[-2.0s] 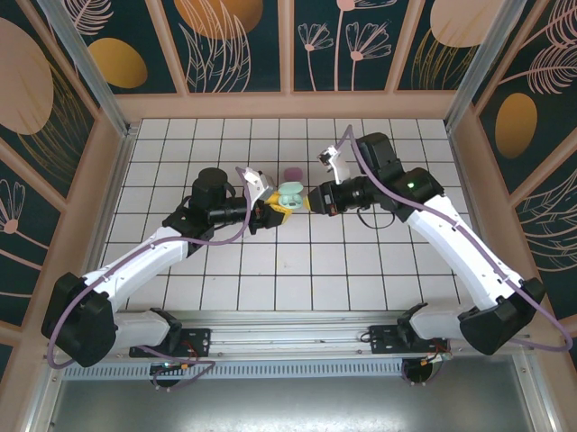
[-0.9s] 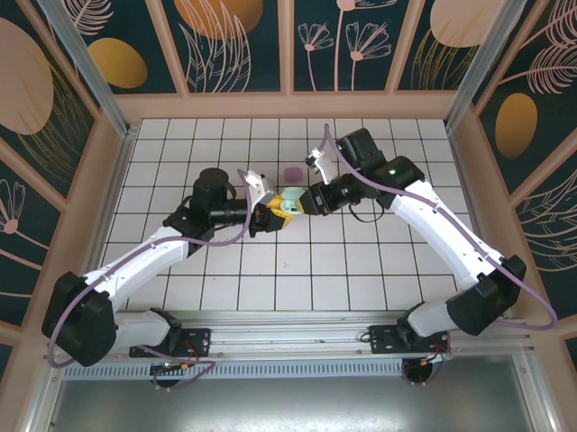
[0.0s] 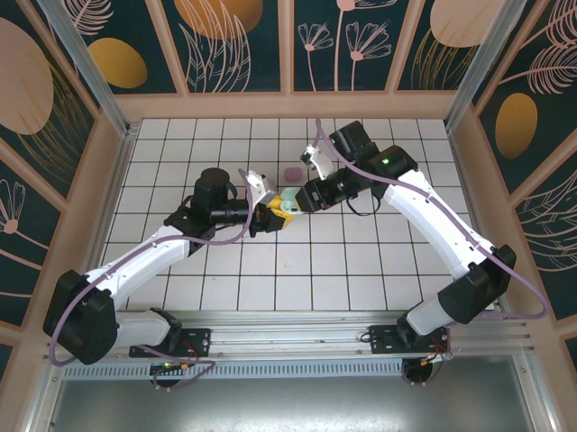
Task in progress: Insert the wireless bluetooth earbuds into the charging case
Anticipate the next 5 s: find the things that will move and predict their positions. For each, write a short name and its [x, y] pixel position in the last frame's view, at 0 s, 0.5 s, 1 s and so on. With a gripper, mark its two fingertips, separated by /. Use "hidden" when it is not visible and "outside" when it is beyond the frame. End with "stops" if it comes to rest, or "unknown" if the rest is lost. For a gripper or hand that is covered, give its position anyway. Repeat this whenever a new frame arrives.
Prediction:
mint green charging case: [292, 201] [292, 198] [289, 197] [283, 200] [267, 204] [253, 201] [249, 200] [248, 200] stops
mint green earbud: [297, 208] [296, 205] [295, 204] [289, 205] [274, 208] [260, 205] [256, 203] stops
robot's left gripper: [289, 207]/[292, 215] [289, 203]/[292, 212] [286, 203]/[289, 212] [281, 205]/[284, 214] [263, 210]/[268, 218] [249, 207]/[256, 215] [246, 206]/[253, 213] stops
robot's right gripper: [297, 205]/[305, 202] [296, 199]/[304, 196] [318, 175]/[326, 173] [314, 179]/[320, 181] [260, 176]/[264, 178] [231, 186]/[235, 188] [226, 193]/[232, 195] [223, 196]/[230, 198] [224, 197]/[231, 199] [225, 199]/[230, 200] [227, 202]/[229, 203]

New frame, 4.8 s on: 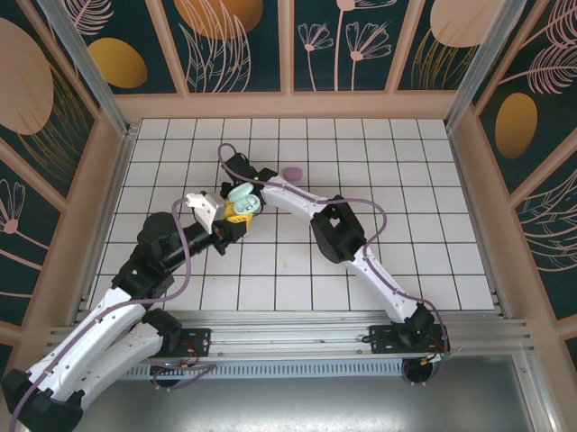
mint green charging case: [244, 199] [243, 200] [244, 200] [245, 200] [246, 200] [247, 200] [253, 199] [267, 198] stops
mint green earbud: [252, 203] [252, 203] [252, 203] [253, 203] [254, 204] [255, 204] [261, 204] [273, 204] [275, 204] stops
robot's left gripper: [242, 206]/[249, 213] [242, 206]/[249, 214] [241, 206]/[249, 214] [243, 206]/[250, 214] [244, 207]/[251, 214] [244, 207]/[251, 214] [250, 206]/[256, 214] [265, 205]/[270, 213] stops
robot's right gripper: [225, 202]/[228, 202] [231, 203]/[237, 203] [222, 195]/[230, 194] [218, 204]/[226, 200] [220, 213]/[227, 207] [226, 211]/[231, 208] [268, 218]/[272, 216] [310, 237]/[314, 235] [314, 234]/[322, 230] [322, 234]/[325, 234] [317, 246]/[318, 246]

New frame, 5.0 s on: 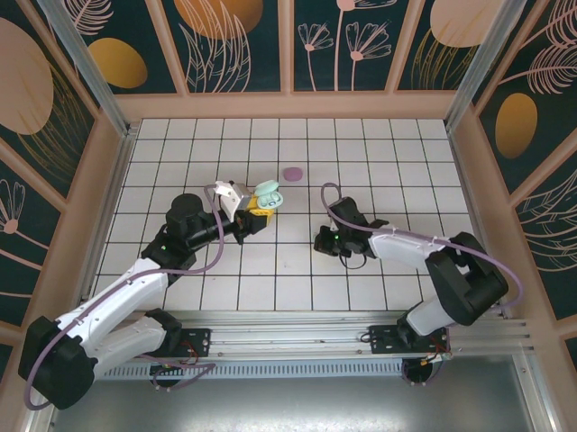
robot's right gripper: [317, 246]/[318, 246] [322, 244]/[322, 244] [319, 241]/[319, 241] [322, 230]/[322, 230] [314, 240]/[314, 240] [316, 241]/[316, 241] [319, 230]/[319, 230] [322, 222]/[327, 223] [314, 225]/[322, 229] [312, 229]/[319, 232] [310, 224]/[316, 227]

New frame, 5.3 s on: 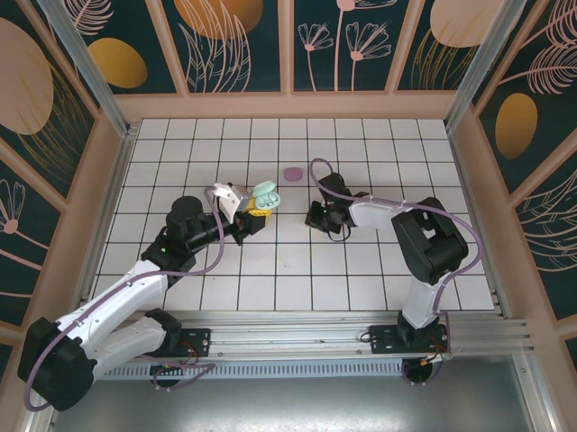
mint green charging case: [266, 195] [267, 195] [275, 192] [286, 181] [287, 179] [287, 181] [287, 183] [287, 185] [288, 188] [292, 193] [293, 192]
mint green earbud: [272, 201] [273, 201] [281, 197] [292, 185] hidden hidden hidden hidden hidden [298, 198] hidden
robot's left gripper: [263, 202]/[269, 209] [264, 202]/[270, 210] [272, 199]/[277, 206] [283, 188]/[288, 195] [285, 185]/[290, 193] [285, 187]/[290, 195] [284, 189]/[289, 196] [284, 189]/[289, 196] [284, 194]/[289, 202] [289, 198]/[292, 206] [290, 194]/[294, 203]
robot's right gripper: [310, 223]/[313, 224] [321, 218]/[324, 218] [332, 198]/[335, 198] [321, 186]/[324, 186] [293, 184]/[296, 184] [285, 184]/[288, 184] [283, 185]/[287, 185] [280, 189]/[289, 188] [291, 165]/[301, 165] [290, 171]/[298, 171] [304, 190]/[315, 190]

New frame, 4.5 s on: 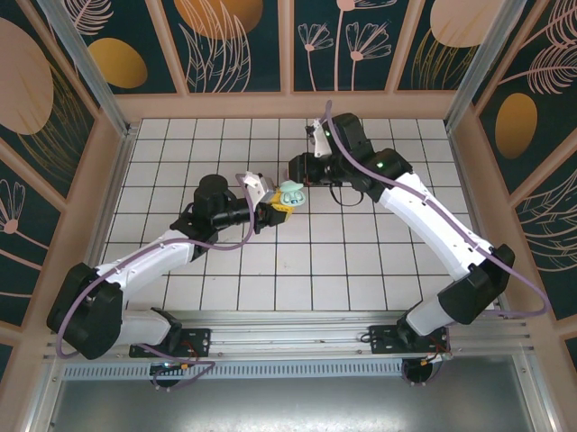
mint green charging case: [292, 193] [293, 192] [294, 190] [293, 187] [306, 180] [310, 209] [274, 238] [254, 235] [257, 227] stops
robot's left gripper: [289, 198]/[292, 206] [290, 194]/[294, 203] [290, 191]/[293, 199] [292, 187]/[295, 196] [283, 178]/[294, 200] [248, 175]/[271, 194] [222, 181]/[250, 193] [206, 187]/[237, 195] [203, 186]/[235, 194] [199, 184]/[234, 193] [183, 163]/[218, 166]
robot's right gripper: [290, 171]/[298, 171] [303, 190]/[314, 190] [302, 188]/[313, 192] [295, 187]/[299, 191] [309, 177]/[311, 181] [320, 207]/[324, 211] [271, 241]/[275, 244] [255, 229]/[260, 231] [258, 226]/[268, 229] [267, 211]/[283, 213] [344, 167]/[372, 173]

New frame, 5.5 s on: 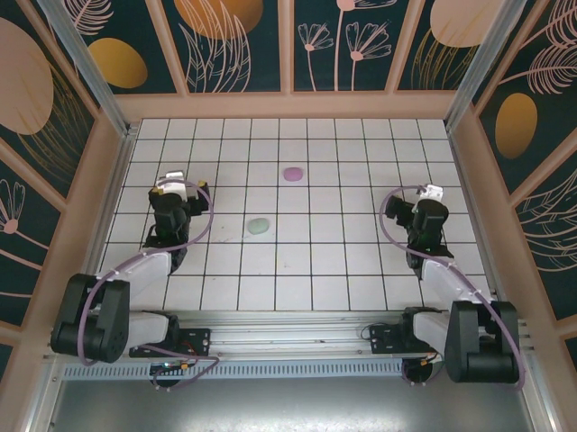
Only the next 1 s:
robot's left gripper: [165, 186]/[198, 183] [149, 205]/[182, 198] [155, 197]/[187, 192]

